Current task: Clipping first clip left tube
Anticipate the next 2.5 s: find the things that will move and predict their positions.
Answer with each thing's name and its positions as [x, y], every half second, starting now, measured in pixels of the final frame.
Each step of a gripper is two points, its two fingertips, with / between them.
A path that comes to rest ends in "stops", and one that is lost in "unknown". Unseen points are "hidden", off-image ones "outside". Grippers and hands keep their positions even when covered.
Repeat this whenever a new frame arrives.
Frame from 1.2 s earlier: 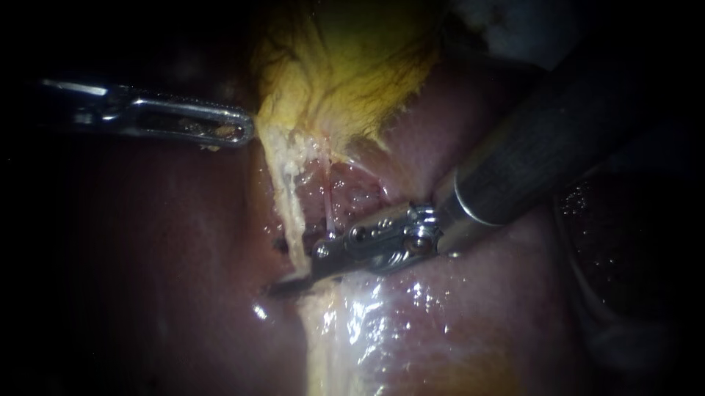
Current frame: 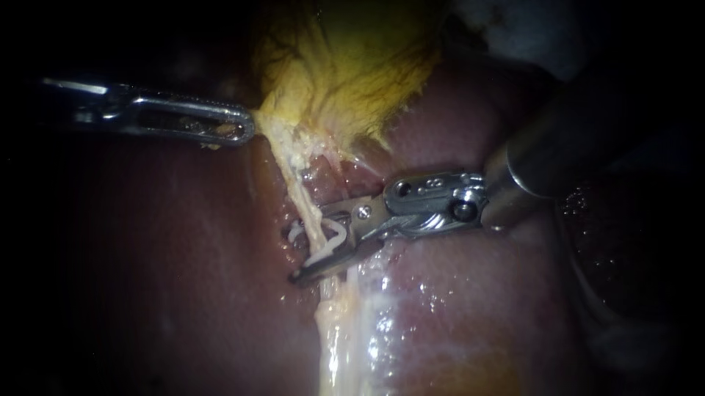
white surgical clip: [317, 241] [312, 262] [315, 303] [312, 311] [300, 312] [298, 311]
thick cream-colored tube: [315, 235] [308, 242] [304, 251] [303, 253] stops
right gripper: [292, 280]/[286, 231] [291, 307]/[275, 251] [304, 350]/[273, 299] [300, 354]/[273, 310] [278, 340]/[265, 317] [272, 333]/[264, 319]

